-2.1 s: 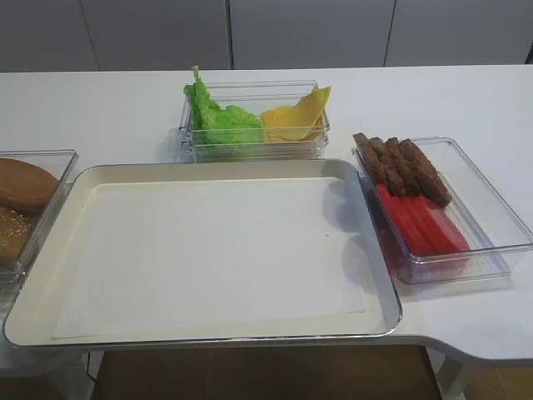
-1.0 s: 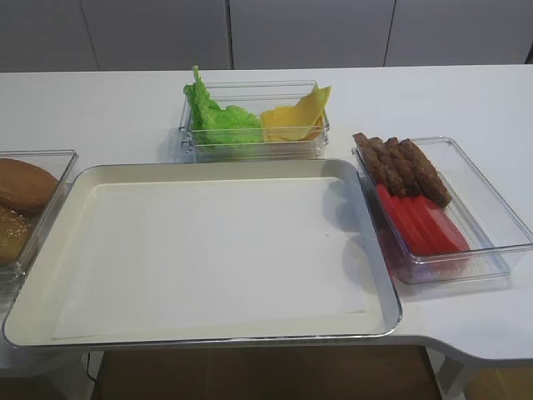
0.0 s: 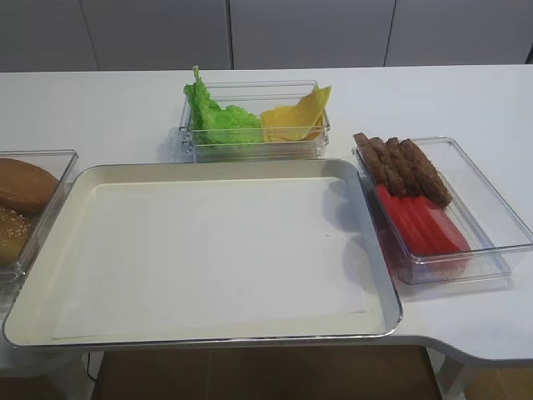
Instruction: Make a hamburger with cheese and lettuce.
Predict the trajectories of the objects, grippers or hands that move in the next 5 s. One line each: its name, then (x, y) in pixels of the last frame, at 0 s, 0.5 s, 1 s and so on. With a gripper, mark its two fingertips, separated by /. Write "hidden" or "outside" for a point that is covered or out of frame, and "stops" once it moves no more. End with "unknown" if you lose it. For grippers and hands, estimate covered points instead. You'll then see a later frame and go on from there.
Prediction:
robot's right gripper: outside outside outside outside outside outside (501, 118)/outside (488, 131)/outside (479, 131)/outside stops

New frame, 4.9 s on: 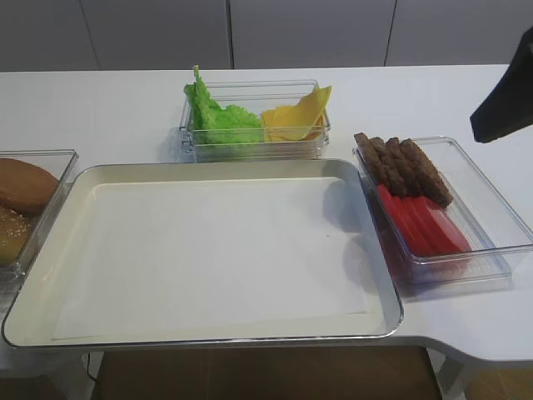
bottom bun half: (18, 185) (18, 185) (18, 185) (18, 185) (18, 185) (18, 185) (18, 185) (15, 183) hidden hidden (0, 98)

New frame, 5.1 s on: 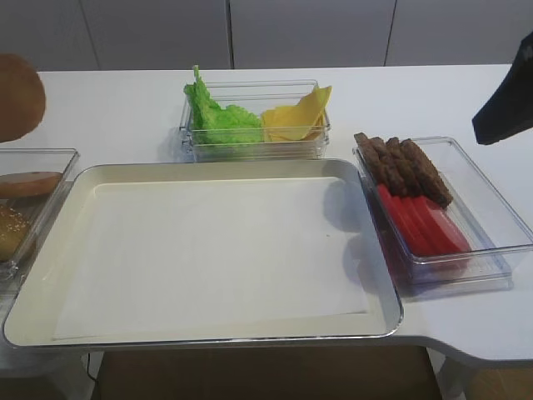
bottom bun half: (0, 98) (95, 115) (179, 131) (211, 144) (216, 165) (216, 180) (214, 184) (215, 187) (216, 191) (218, 198) (225, 216)
robot's left gripper: outside (90, 90)/(95, 96) (187, 99)/(190, 107) (213, 121)/(216, 129) (220, 143)/(221, 151) (225, 161)/(226, 169) (224, 165)/(225, 173) (226, 169)/(227, 177) (229, 177)/(230, 185) (231, 187)/(233, 200) (241, 196)/(246, 214)

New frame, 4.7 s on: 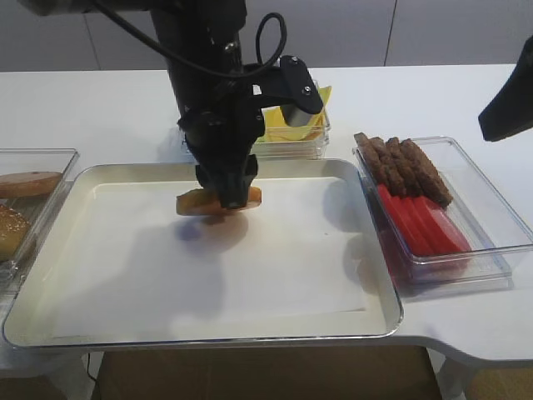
bottom bun half: (218, 201) (229, 227) stops
robot's left gripper: (233, 191)/(236, 206) (243, 197)/(249, 215) (235, 198)/(256, 213) (255, 209)/(294, 221) (242, 140)/(284, 148) (169, 162)/(207, 179) (51, 233)/(73, 275) outside outside outside outside
robot's right gripper: (485, 130)/outside (485, 130)/outside (487, 131)/outside (503, 137)/outside (507, 140)/outside (513, 141)/outside (516, 142)/outside (526, 139)/outside outside outside outside

